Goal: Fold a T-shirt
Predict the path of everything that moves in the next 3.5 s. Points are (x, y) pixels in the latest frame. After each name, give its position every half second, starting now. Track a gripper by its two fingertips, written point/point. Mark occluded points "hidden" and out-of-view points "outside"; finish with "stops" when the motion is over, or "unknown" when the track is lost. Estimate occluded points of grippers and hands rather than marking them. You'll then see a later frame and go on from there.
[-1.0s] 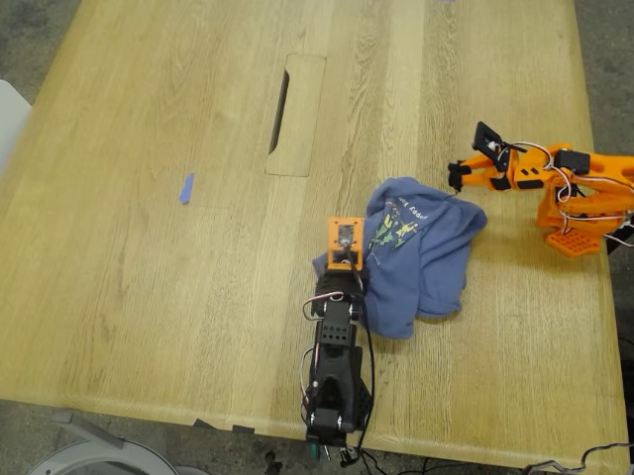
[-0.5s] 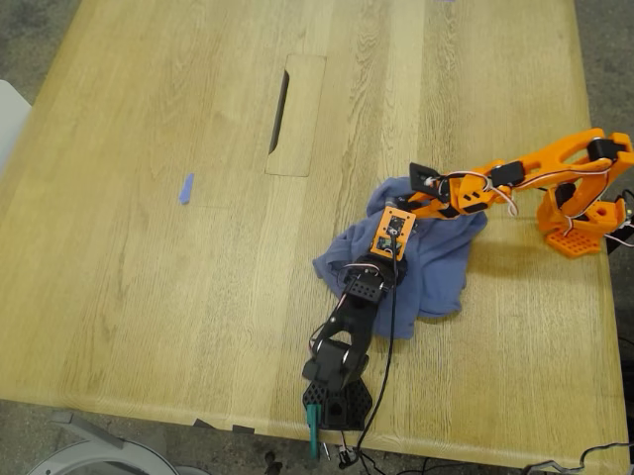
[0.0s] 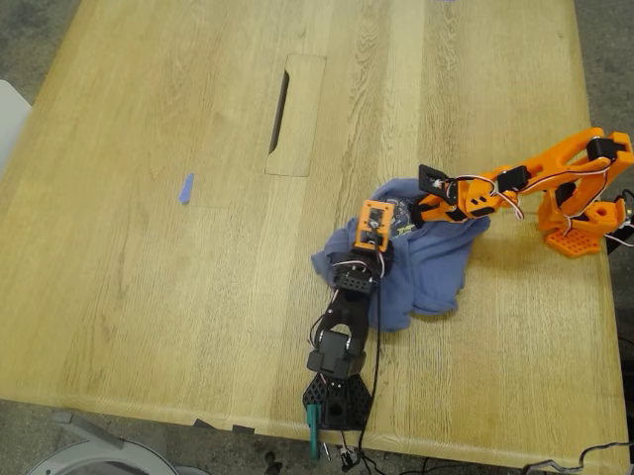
left gripper: (367, 234)/(373, 236) (347, 247)/(354, 247) (328, 260)/(335, 259) (309, 273)/(316, 271) (278, 321)/(283, 316) (257, 367)/(260, 360) (253, 391)/(253, 384) (252, 391)/(252, 384)
right gripper: (414, 220)/(411, 211) (434, 208)/(432, 200) (453, 197)/(452, 189) (473, 186)/(473, 178) (521, 159)/(525, 153) (564, 145)/(570, 142) (584, 150)/(591, 150) (584, 154)/(591, 154)

